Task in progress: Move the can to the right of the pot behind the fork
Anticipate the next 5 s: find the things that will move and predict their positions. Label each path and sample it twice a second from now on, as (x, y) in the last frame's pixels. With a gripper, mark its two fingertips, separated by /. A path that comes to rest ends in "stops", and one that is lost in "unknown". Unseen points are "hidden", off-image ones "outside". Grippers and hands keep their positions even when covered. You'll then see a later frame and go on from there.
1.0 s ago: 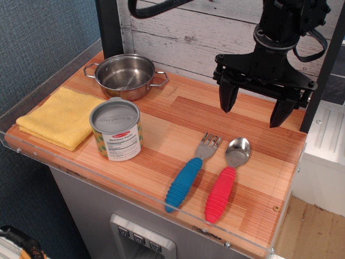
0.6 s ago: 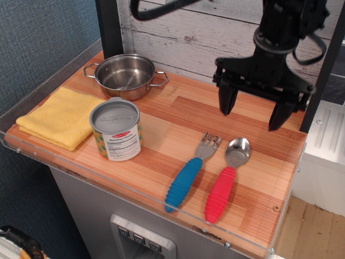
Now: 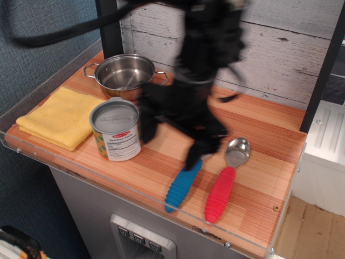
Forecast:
toy can with gray lid: (116, 131) (116, 131) (116, 131) (119, 129) (132, 122) (152, 111) (171, 99) (196, 95) (218, 95) stops
black robot gripper: (145, 143)/(187, 170) (86, 157)/(124, 184) (59, 146)/(88, 173) (67, 132)/(91, 156) (92, 121)/(113, 147) (114, 109)/(134, 134) (136, 99)/(156, 122) (160, 94)/(180, 116) (181, 93)/(200, 116) (168, 86)/(192, 108) (148, 88)/(180, 107)

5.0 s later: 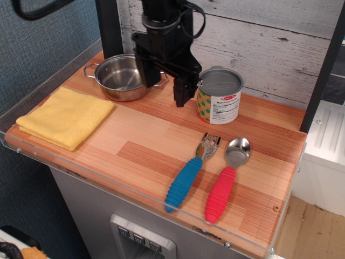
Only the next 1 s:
black robot gripper: (148, 88)/(180, 107) (110, 86)/(149, 96) (79, 63)/(121, 63)

